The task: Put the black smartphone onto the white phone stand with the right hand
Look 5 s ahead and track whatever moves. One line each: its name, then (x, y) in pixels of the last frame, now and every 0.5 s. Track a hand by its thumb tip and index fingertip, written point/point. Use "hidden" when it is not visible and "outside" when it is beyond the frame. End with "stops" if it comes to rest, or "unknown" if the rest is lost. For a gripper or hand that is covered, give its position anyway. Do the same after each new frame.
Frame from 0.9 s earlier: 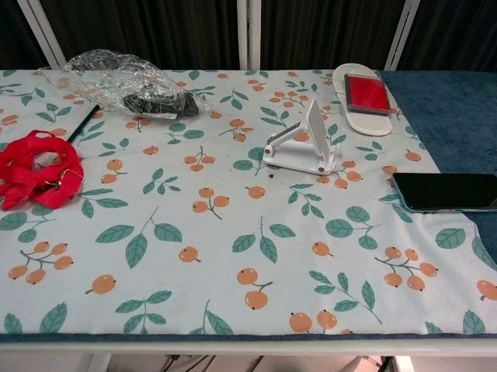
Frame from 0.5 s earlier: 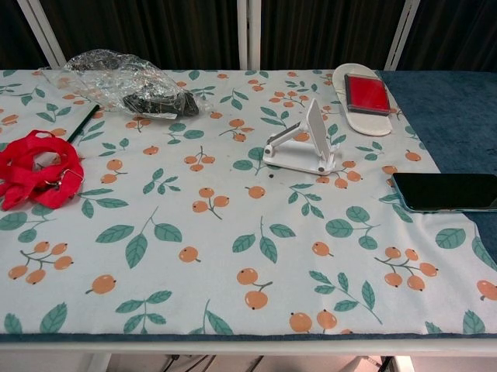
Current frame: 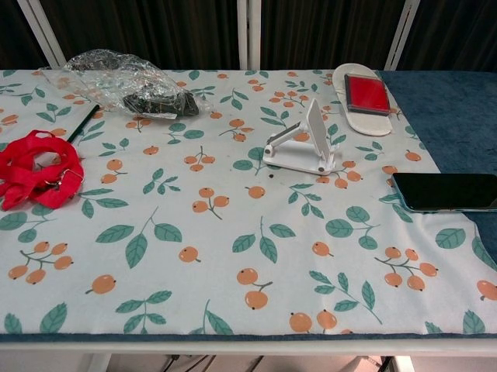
black smartphone: (454, 191) (454, 191) (454, 191) (454, 191) (454, 191) (452, 188) (445, 175) (440, 153) (396, 93) (346, 91) (334, 98)
right robot hand: outside (495, 188)/(450, 121) (458, 202)/(417, 139) (436, 212)/(400, 155) (431, 214)/(399, 167) (431, 211)/(401, 167) (427, 194)/(400, 147) (427, 167)/(405, 113) (385, 89)/(386, 30) (334, 79)/(344, 29) (321, 86)/(332, 39)

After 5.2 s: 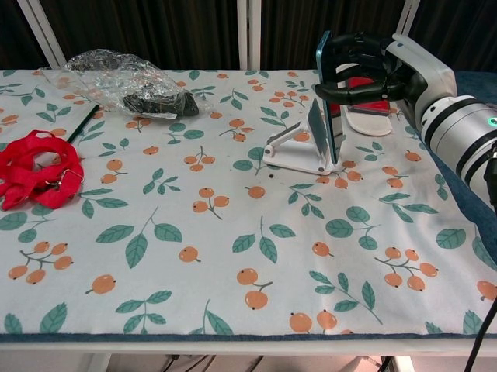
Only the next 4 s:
black smartphone: (329, 102) (326, 105) (323, 109) (322, 112) (321, 113) (320, 112) (316, 112) stops
right robot hand: (316, 89)/(328, 43) (313, 92)/(325, 48) (309, 96)/(322, 53) (308, 100)/(320, 58) (306, 102)/(318, 59) (306, 102)/(319, 55) (308, 104)/(328, 37) (325, 96)/(349, 9) outside

